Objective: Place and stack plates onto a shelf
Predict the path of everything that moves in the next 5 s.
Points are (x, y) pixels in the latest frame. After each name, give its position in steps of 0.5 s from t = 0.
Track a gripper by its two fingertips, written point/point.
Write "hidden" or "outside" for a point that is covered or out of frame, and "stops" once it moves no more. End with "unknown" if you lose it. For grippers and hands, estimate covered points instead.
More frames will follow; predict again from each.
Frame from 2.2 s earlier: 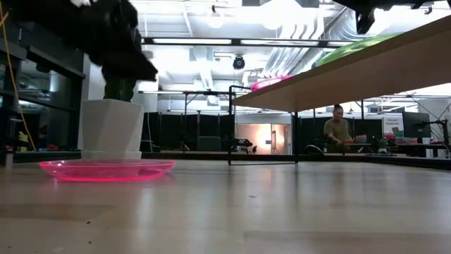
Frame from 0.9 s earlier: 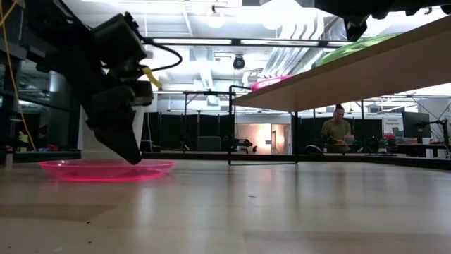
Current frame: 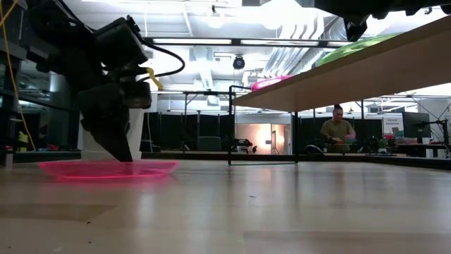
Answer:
translucent pink plate: (109, 169) (126, 128) (189, 19) (261, 36) (289, 69) (284, 77) (280, 83) stops
robot's left gripper: (130, 166)/(130, 166) (140, 122)/(140, 122) (190, 26)/(190, 26) (248, 31)/(248, 31) (269, 69)/(269, 69) (264, 67)/(264, 67) (259, 59)/(264, 54) (230, 12)/(232, 6) (146, 23)/(146, 23) (116, 33)/(116, 33) (109, 47)/(109, 47)
robot's right gripper: (316, 12)/(316, 12) (316, 12)/(316, 12) (315, 3)/(315, 3) outside outside outside outside outside outside outside (334, 6)/(334, 6)

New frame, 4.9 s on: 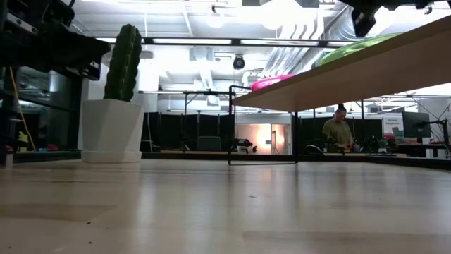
translucent green plate: (369, 52) (369, 52) (369, 52) (369, 52) (369, 52) (369, 52) (369, 48) (374, 46) stops
robot's left gripper: (110, 48)/(110, 48) (109, 48)/(109, 48) (110, 48)/(110, 48) (110, 48)/(110, 48) (109, 53)/(109, 53) (109, 53)/(109, 53) (110, 60)/(110, 60) stops
robot's right gripper: outside (348, 21)/(348, 21) (367, 16)/(367, 16) (364, 27)/(364, 27) (359, 46)/(359, 46) (359, 53)/(359, 53) (360, 67)/(360, 67) stops

